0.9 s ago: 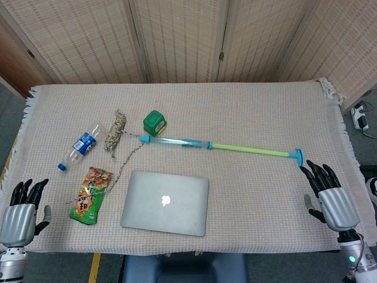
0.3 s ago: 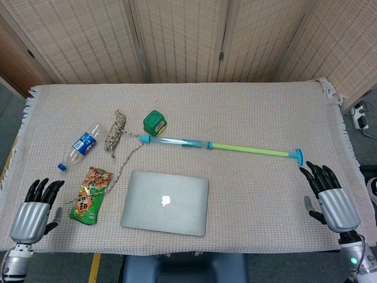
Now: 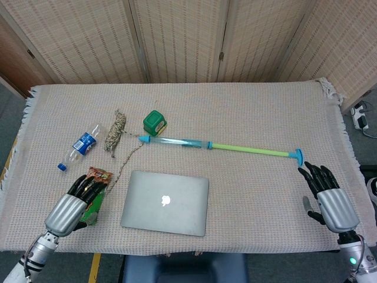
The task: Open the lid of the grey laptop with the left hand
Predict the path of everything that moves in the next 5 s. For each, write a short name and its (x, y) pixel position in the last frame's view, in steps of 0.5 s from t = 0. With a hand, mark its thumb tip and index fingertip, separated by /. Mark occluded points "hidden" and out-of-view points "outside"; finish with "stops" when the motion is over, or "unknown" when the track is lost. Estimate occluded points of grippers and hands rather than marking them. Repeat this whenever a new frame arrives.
grey laptop: (166, 203) (166, 203) (166, 203) (166, 203) (166, 202) (167, 199) (168, 192) (168, 184) (168, 181) (168, 180) (168, 177)
left robot hand: (96, 214)/(107, 185) (136, 229)/(157, 205) (160, 232)/(183, 213) (163, 231)/(186, 213) (163, 230)/(185, 212) (164, 227)/(184, 212) (167, 218)/(183, 204) (167, 202)/(181, 186) (166, 196)/(180, 180) (166, 195)/(180, 178) (166, 192)/(180, 176)
right robot hand: (305, 197)/(298, 169) (300, 198)/(293, 170) (302, 198)/(295, 170) (304, 199)/(297, 171) (305, 200)/(298, 172) (305, 201)/(298, 173) (289, 216)/(279, 188) (267, 232)/(248, 212) (239, 231)/(217, 215) (216, 226)/(196, 212) (210, 225)/(190, 212)

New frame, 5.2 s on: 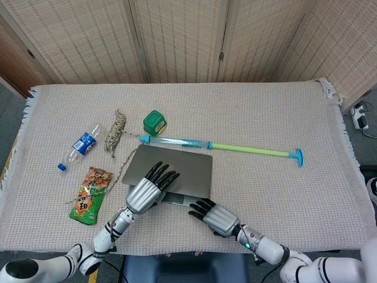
grey laptop: (168, 176) (168, 175) (168, 173) (169, 172) (169, 169) (170, 163) (170, 157) stops
left robot hand: (166, 191)/(180, 175) (167, 188)/(181, 171) (167, 180)/(180, 160) (164, 162)/(177, 140) (160, 145)/(168, 120) (149, 131)/(150, 102) (137, 120)/(131, 92) (127, 119)/(119, 92) (111, 132)/(106, 103) (85, 156)/(82, 126) (52, 190)/(45, 159)
right robot hand: (209, 225)/(188, 213) (207, 225)/(188, 212) (207, 223)/(187, 210) (207, 222)/(188, 209) (207, 220)/(188, 207) (207, 219)/(188, 205) (207, 218)/(188, 204) (207, 217)/(188, 203) (219, 211)/(200, 195) (247, 198)/(229, 178) (304, 200)/(298, 169)

